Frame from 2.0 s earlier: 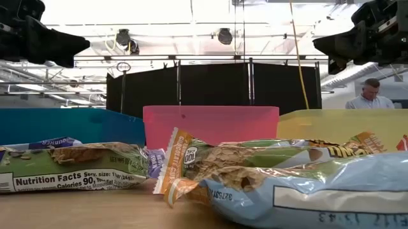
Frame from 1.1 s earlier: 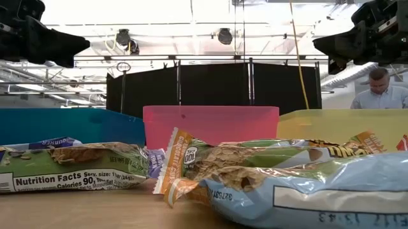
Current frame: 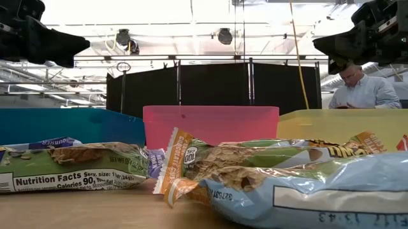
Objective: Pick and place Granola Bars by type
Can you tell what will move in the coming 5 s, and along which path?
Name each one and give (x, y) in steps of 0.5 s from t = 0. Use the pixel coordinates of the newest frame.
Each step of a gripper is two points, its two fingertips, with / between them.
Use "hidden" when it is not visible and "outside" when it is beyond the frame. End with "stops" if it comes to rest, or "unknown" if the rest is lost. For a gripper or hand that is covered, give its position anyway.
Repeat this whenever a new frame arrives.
red-ended granola bar: (405, 146) (405, 146) (405, 146) (405, 146) (405, 146) (405, 146) (405, 146) (405, 146) (405, 146) (399, 135) (347, 83)
robot's left gripper: (89, 43)/(84, 40) (89, 43)/(84, 40) (89, 41)/(84, 39) (88, 38)/(83, 34) (97, 37)/(96, 36) (96, 28)/(95, 26) stops
robot's right gripper: (314, 57)/(314, 57) (314, 57)/(314, 57) (314, 57)/(314, 57) (314, 55)/(314, 56) (315, 38)/(314, 38) outside (386, 22)/(386, 22) outside/(394, 97) outside outside (361, 72)/(355, 75)

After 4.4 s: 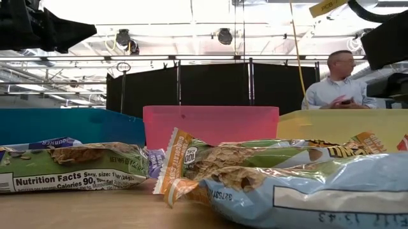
red-ended granola bar: (405, 146) (375, 88) (234, 62) hidden hidden hidden hidden hidden hidden hidden hidden
robot's left gripper: (97, 29)/(95, 27) (97, 29)/(95, 28) (96, 28)/(95, 27) (96, 29)/(95, 28) (96, 29)/(95, 29) (96, 29)/(95, 28) (97, 29)/(96, 27) (111, 16)/(112, 14) (159, 18)/(158, 14) (150, 64)/(133, 41) (68, 108)/(24, 82)
robot's right gripper: outside (404, 105)/(398, 106) (221, 70)/(220, 71) (213, 133)/(212, 133) (210, 135)/(208, 134) (202, 64)/(200, 67) (269, 29)/(269, 29) (288, 46)/(288, 46) (289, 43)/(289, 43) (291, 38)/(291, 38) (291, 42)/(291, 42)

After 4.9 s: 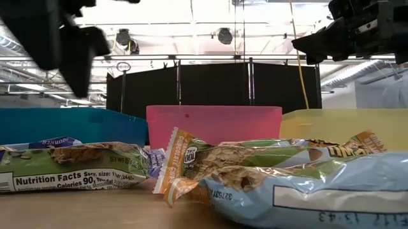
purple-ended granola bar: (42, 149) (42, 149) (46, 128) (55, 75) (60, 43) hidden hidden hidden hidden hidden hidden
robot's left gripper: (84, 99)/(48, 72) (66, 135)/(26, 123) (72, 170)/(37, 173) (69, 125)/(65, 123) (84, 65)/(83, 65) (71, 129)/(64, 129) (137, 22)/(124, 15) outside (109, 8)/(106, 7) outside outside
robot's right gripper: (291, 42)/(291, 42) (291, 42)/(291, 42) (291, 44)/(291, 44) (292, 45)/(292, 45) (292, 47)/(292, 47) (293, 52)/(293, 52) (291, 56)/(291, 56) (314, 68)/(314, 68) outside outside outside

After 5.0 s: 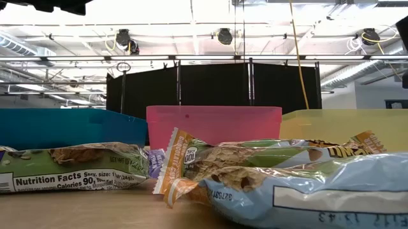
red-ended granola bar: hidden (404, 118) (245, 47) hidden hidden hidden hidden hidden hidden hidden hidden
purple-ended granola bar: (76, 167) (76, 167) (76, 167) (76, 167) (76, 167) (76, 167) (76, 167) (76, 167) (76, 167) (78, 164) (82, 145)
robot's left gripper: outside outside outside outside (103, 7)/(101, 6) (103, 12)/(100, 11) (114, 34)/(112, 33) (152, 41)/(149, 36) (55, 112)/outside (74, 187)/(20, 207) (80, 139)/(70, 138)
robot's right gripper: outside outside (242, 56)/(241, 57) (219, 129)/(218, 129) (212, 118)/(208, 119) (231, 17)/(227, 24) (293, 35)/(292, 35) (304, 45)/(304, 45) (304, 33)/(304, 33) (306, 47)/(306, 47) (306, 52)/(306, 52)

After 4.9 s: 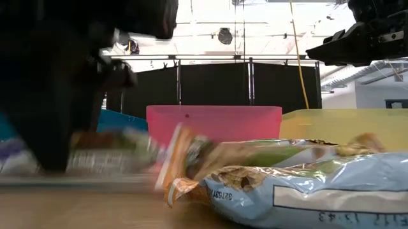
purple-ended granola bar: (79, 159) (92, 89) (99, 46) hidden hidden hidden hidden hidden hidden hidden hidden
orange-ended granola bar: (270, 160) (285, 161) (295, 162) stops
robot's left gripper: (78, 166)/(55, 170) (95, 48)/(91, 46) (83, 92)/(81, 92) (73, 127)/(68, 126) (155, 62)/(148, 54) outside (153, 33)/(153, 33) (144, 27)/(142, 26) stops
robot's right gripper: (306, 52)/(306, 52) (306, 51)/(306, 51) (306, 51)/(306, 51) (306, 51)/(306, 51) (306, 52)/(306, 52) (305, 43)/(305, 43) (286, 17)/(286, 17) outside outside outside outside

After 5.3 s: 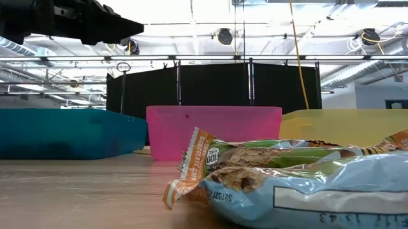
red-ended granola bar: hidden (333, 29) (225, 82) hidden hidden hidden hidden hidden hidden hidden hidden
robot's left gripper: (143, 26)/(142, 26) (144, 28)/(141, 27) (144, 28)/(142, 27) (144, 28)/(142, 28) (143, 32)/(141, 31) (141, 35)/(139, 33) (138, 51)/(136, 50) outside outside outside outside
robot's right gripper: outside (363, 53)/(359, 56) (239, 97)/(238, 97) (240, 142)/(238, 141) (227, 88)/(223, 88) (260, 35)/(259, 36) (280, 46)/(280, 46) (280, 28)/(280, 28) (280, 27)/(280, 27) (280, 31)/(280, 31) (280, 31)/(280, 31)

